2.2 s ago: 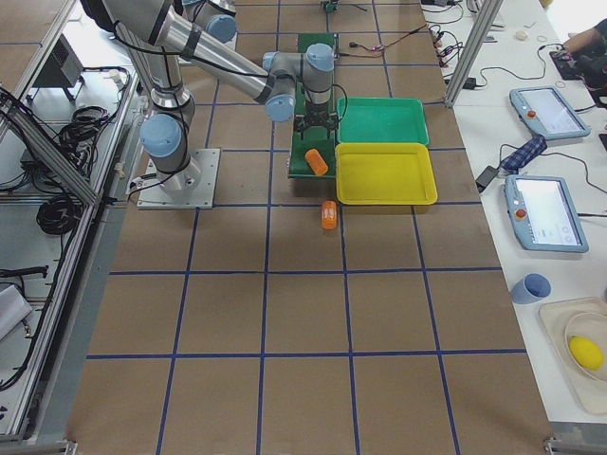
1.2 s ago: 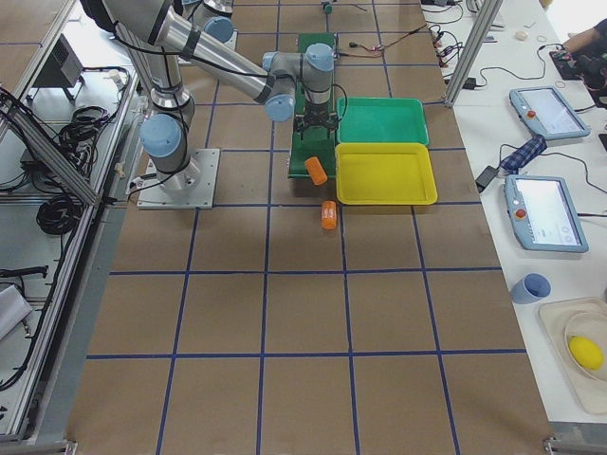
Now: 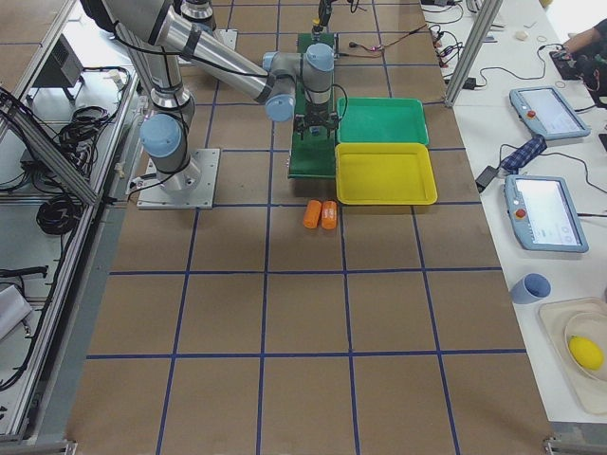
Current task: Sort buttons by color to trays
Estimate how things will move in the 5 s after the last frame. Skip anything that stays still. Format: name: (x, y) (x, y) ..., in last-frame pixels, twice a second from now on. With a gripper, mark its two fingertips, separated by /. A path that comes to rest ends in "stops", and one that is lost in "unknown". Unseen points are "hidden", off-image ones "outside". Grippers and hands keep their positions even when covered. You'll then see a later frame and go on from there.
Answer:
yellow push button: (315, 127) (315, 129) (314, 131) (314, 134) (319, 134) (326, 133) (341, 136) (365, 146) (366, 153) (366, 160) (366, 163)
robot's left gripper: (319, 29)/(320, 33) (322, 35)/(322, 39) (323, 40)/(323, 44) (317, 37)/(318, 49) (318, 46)/(320, 57) (320, 43)/(321, 53) (328, 15)/(330, 24) outside/(321, 6) outside/(321, 3) outside/(322, 8) (331, 6)/(323, 14)
robot's right gripper: (303, 139)/(327, 138) (303, 139)/(327, 138) (303, 139)/(327, 138) (303, 139)/(327, 138) (306, 141)/(324, 140) (313, 141)/(321, 141) (340, 140)/(349, 139) (361, 153)/(371, 153) (351, 151)/(375, 150) (325, 140)/(350, 139) (308, 130)/(332, 130)

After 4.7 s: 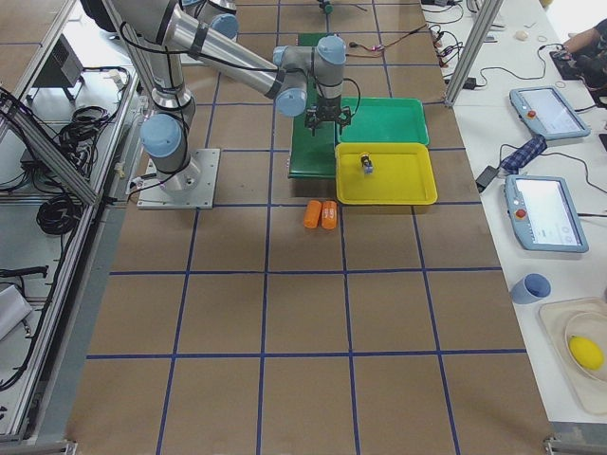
green push button: hidden hidden (314, 122) (314, 125) (314, 128) (315, 130) (316, 132) (317, 134) (328, 133) (340, 132) (352, 132)
green push button: (327, 8) (326, 6) (324, 5) (322, 18) (320, 30) hidden hidden hidden hidden hidden hidden
robot's left gripper: (330, 2)/(322, 11) (331, 9)/(325, 15) (327, 8)/(324, 11) (329, 14)/(326, 18) (324, 30)/(324, 34) (318, 44)/(321, 49) (316, 43)/(321, 52) (321, 27)/(327, 38) (319, 3)/(325, 14) outside outside
robot's right gripper: (314, 135)/(339, 134) (304, 130)/(328, 131) (302, 133)/(326, 134) (302, 134)/(326, 134) (302, 134)/(326, 134) (302, 134)/(326, 134) (305, 135)/(326, 135) (313, 136)/(322, 136) (339, 130)/(348, 129) (353, 126)/(361, 125) (351, 127)/(363, 125)

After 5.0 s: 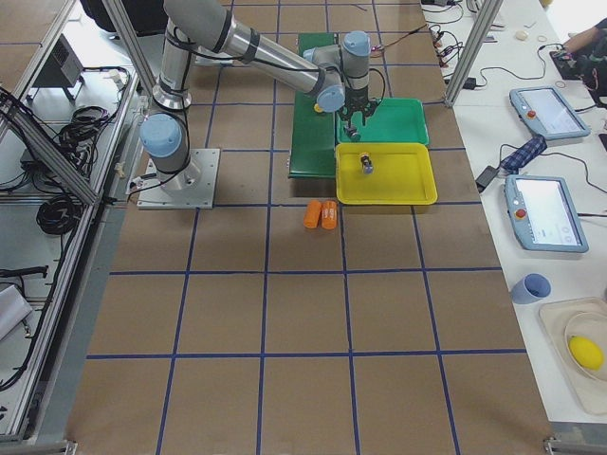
large yellow push button: (319, 104) (319, 107) (319, 109) hidden hidden hidden (319, 125) (319, 127) (319, 130) (319, 134) (319, 137)
robot's right gripper: (351, 127)/(363, 125) (342, 126)/(366, 122) (327, 129)/(352, 127) (312, 137)/(337, 136) (307, 140)/(332, 139) stops

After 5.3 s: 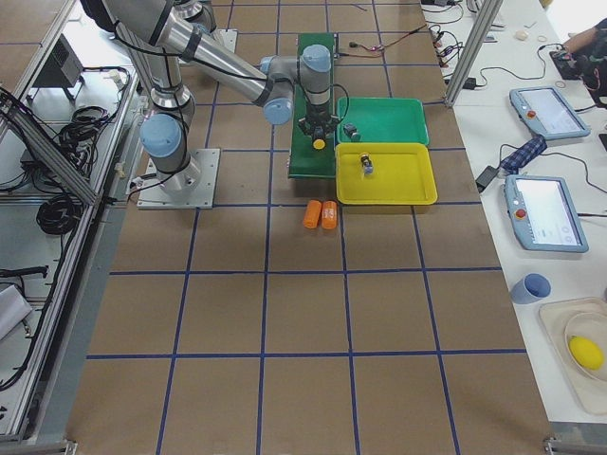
large yellow push button: (319, 139) (333, 155) (347, 170) (361, 185) stops
green push button: hidden hidden hidden (312, 98) hidden hidden hidden (312, 111) (312, 114) (312, 118) (312, 121)
robot's right gripper: (313, 142)/(325, 141) (324, 140)/(333, 139) (348, 155)/(357, 154) (353, 182)/(365, 181) (346, 176)/(371, 172) (334, 153)/(360, 149) (319, 138)/(344, 138) (317, 130)/(339, 138) (322, 125)/(336, 141) (325, 124)/(331, 143) (327, 124)/(330, 143)

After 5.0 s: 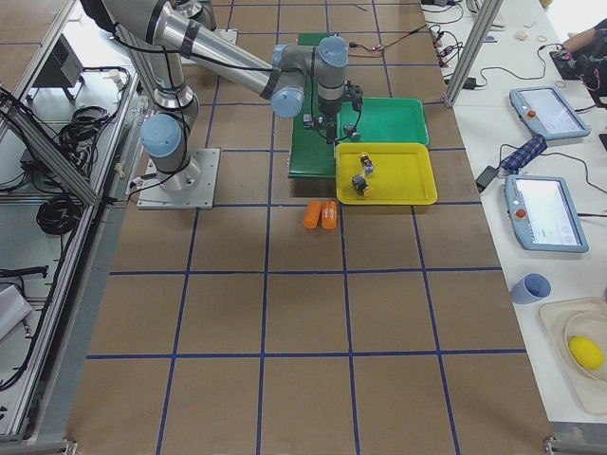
green push button: (312, 121) (312, 125) (312, 128) (312, 131) (312, 134) (314, 137) (330, 130) (345, 123) (359, 118) (364, 118) (367, 118)
robot's right gripper: (327, 124)/(330, 143) (326, 123)/(329, 142) (325, 121)/(328, 140) (318, 121)/(322, 139) (312, 124)/(316, 142) (310, 127)/(314, 144) (310, 135)/(312, 144) (326, 130)/(328, 139) (358, 116)/(361, 124) (362, 105)/(364, 115) (359, 90)/(363, 106)

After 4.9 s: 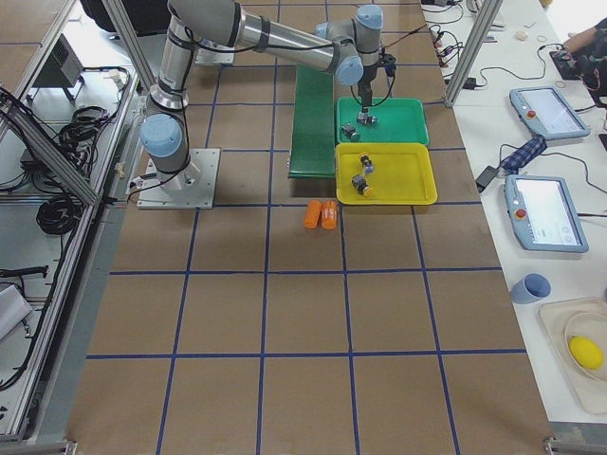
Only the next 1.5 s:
robot's right gripper: (361, 96)/(364, 111) (349, 73)/(351, 90) (321, 49)/(322, 66) (316, 44)/(318, 61)

